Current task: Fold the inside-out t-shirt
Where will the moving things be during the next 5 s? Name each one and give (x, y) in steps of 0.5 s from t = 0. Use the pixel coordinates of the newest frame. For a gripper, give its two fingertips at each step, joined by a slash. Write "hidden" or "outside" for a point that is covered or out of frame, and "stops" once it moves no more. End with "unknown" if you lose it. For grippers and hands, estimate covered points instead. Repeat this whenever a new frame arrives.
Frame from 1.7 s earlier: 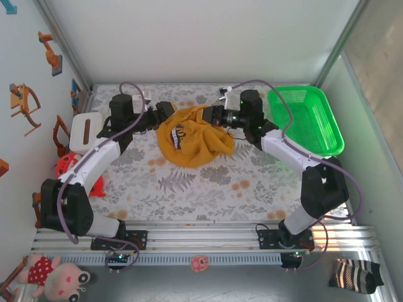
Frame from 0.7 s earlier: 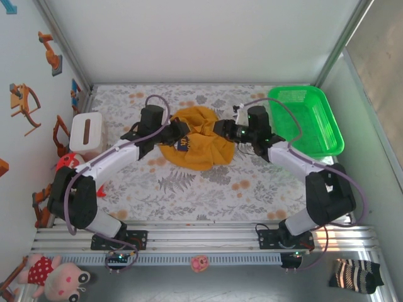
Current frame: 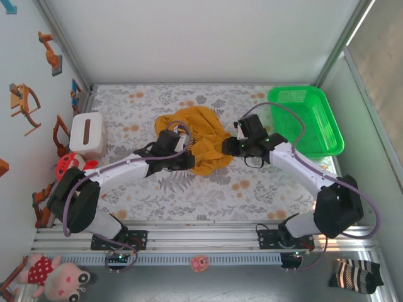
mustard yellow t-shirt: (195, 139) (195, 139) (195, 139) (195, 139) (195, 139) (187, 130) (179, 120) (178, 122) (186, 140) stops
robot's left gripper: (195, 163)/(195, 163) (195, 162)/(195, 162) (194, 162)/(194, 162) (194, 162)/(194, 162) (194, 161)/(194, 161) (175, 81)/(175, 81) (155, 32)/(155, 32) (182, 56)/(182, 56) (219, 145)/(219, 145) (205, 128)/(220, 120) (182, 149)/(198, 141)
robot's right gripper: (224, 148)/(232, 149) (223, 165)/(232, 166) (217, 159)/(226, 161) (218, 155)/(225, 157) (222, 155)/(222, 155) (222, 88)/(222, 88) (230, 59)/(234, 59) (188, 110)/(198, 109) (225, 133)/(237, 134) (225, 155)/(237, 156) (213, 151)/(223, 152)

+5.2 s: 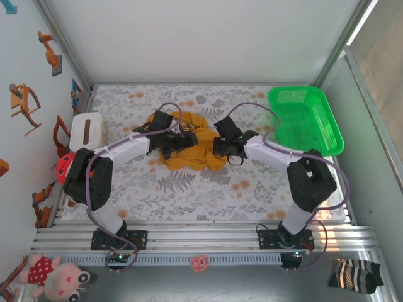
mustard yellow t-shirt: (186, 140) (194, 140) (194, 141) (194, 141) (194, 141) (198, 143) (198, 143) (198, 143) (198, 143) (198, 143) (201, 141)
robot's left gripper: (179, 152)/(196, 145) (176, 159)/(194, 153) stops
robot's right gripper: (219, 148)/(220, 148) (243, 123)/(243, 123) (237, 137)/(244, 140) (233, 145)/(239, 148) (240, 146)/(240, 146) (249, 171)/(251, 172) (241, 146)/(246, 149) (237, 146)/(242, 148) (240, 149)/(245, 151) (246, 139)/(246, 139) (253, 126)/(253, 126)

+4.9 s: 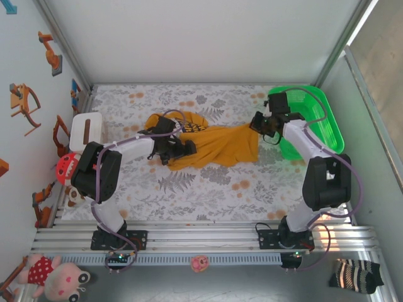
mustard yellow t-shirt: (201, 141) (200, 142) (199, 142) (198, 137) (198, 114) (207, 116) (217, 152) (217, 152) (209, 135) (204, 133) (199, 137)
robot's left gripper: (176, 160)/(194, 154) (175, 136)/(192, 130) (162, 157)/(181, 153) (172, 161)/(184, 162) (162, 99)/(163, 99) (149, 82)/(159, 80) (167, 138)/(184, 134) (178, 158)/(197, 159) (157, 116)/(157, 116) (138, 92)/(138, 92) (135, 88)/(135, 88)
robot's right gripper: (252, 126)/(252, 126) (248, 129)/(255, 132) (237, 159)/(250, 160) (240, 161)/(240, 161) (256, 87)/(256, 87) (274, 71)/(274, 71) (253, 118)/(253, 118) (258, 111)/(258, 111) (283, 101)/(283, 101) (291, 91)/(291, 91) (273, 94)/(273, 94)

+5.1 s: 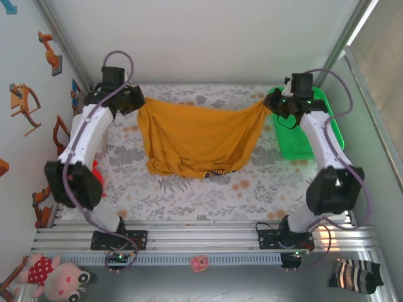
mustard yellow t-shirt: (198, 137) (200, 143) (201, 143) (201, 143) (203, 145) (205, 145) (206, 145) (204, 145) (204, 147) (206, 149) (207, 149)
robot's left gripper: (141, 100)/(141, 100) (141, 114)/(160, 108) (167, 145)/(187, 149) (181, 148)/(196, 156) (192, 132)/(192, 132) (190, 117)/(190, 117) (192, 119)/(192, 119) (184, 119)/(184, 119) (167, 113)/(180, 110) (183, 140)/(200, 141) (155, 153)/(171, 152)
robot's right gripper: (265, 101)/(266, 102) (234, 130)/(243, 133) (213, 160)/(224, 160) (220, 169)/(220, 169) (227, 167)/(227, 167) (221, 161)/(231, 161) (195, 144)/(207, 145) (208, 140)/(209, 140) (209, 129)/(209, 129) (214, 134)/(214, 134) (227, 137)/(227, 137)

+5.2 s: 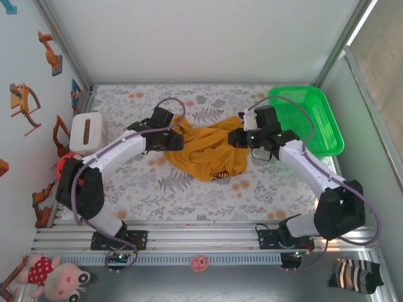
mustard yellow t-shirt: (207, 149) (207, 149) (207, 148) (206, 148) (205, 148) (204, 148) (201, 147) (199, 148) (200, 152) stops
robot's left gripper: (161, 144)/(179, 145) (181, 142)/(198, 149) (196, 138)/(200, 140) (193, 125)/(193, 125) (192, 129)/(192, 129) (192, 130)/(192, 130) (183, 127)/(183, 127) (166, 124)/(177, 122) (186, 133)/(196, 133) (196, 137)/(201, 137) (203, 119)/(203, 119)
robot's right gripper: (226, 139)/(227, 139) (226, 140)/(226, 140) (226, 140)/(226, 140) (219, 134)/(221, 135) (212, 140)/(220, 140) (195, 140)/(205, 140) (200, 141)/(200, 141) (204, 130)/(204, 130) (207, 135)/(208, 135) (208, 136)/(209, 136) (210, 144)/(216, 145)

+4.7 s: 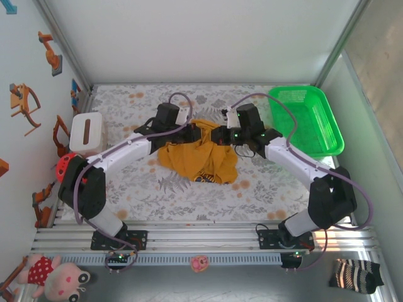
mustard yellow t-shirt: (200, 153) (199, 151) (200, 150) (200, 150) (200, 151) (200, 153) (200, 153) (200, 151) (200, 144) (200, 142) (200, 140)
robot's left gripper: (202, 134)/(202, 134) (199, 114)/(199, 114) (196, 110)/(196, 110) (197, 112)/(197, 112) (184, 107)/(187, 103) (189, 129)/(197, 125) (193, 136)/(202, 134) (202, 124)/(202, 124) (197, 100)/(197, 100) (196, 98)/(196, 98) (182, 98)/(182, 98)
robot's right gripper: (209, 136)/(209, 136) (211, 150)/(217, 152) (215, 130)/(223, 130) (200, 131)/(201, 130) (206, 125)/(206, 125) (208, 129)/(208, 129) (207, 130)/(207, 130) (212, 128)/(212, 128) (219, 123)/(225, 125) (203, 121)/(213, 122) (204, 118)/(204, 118)

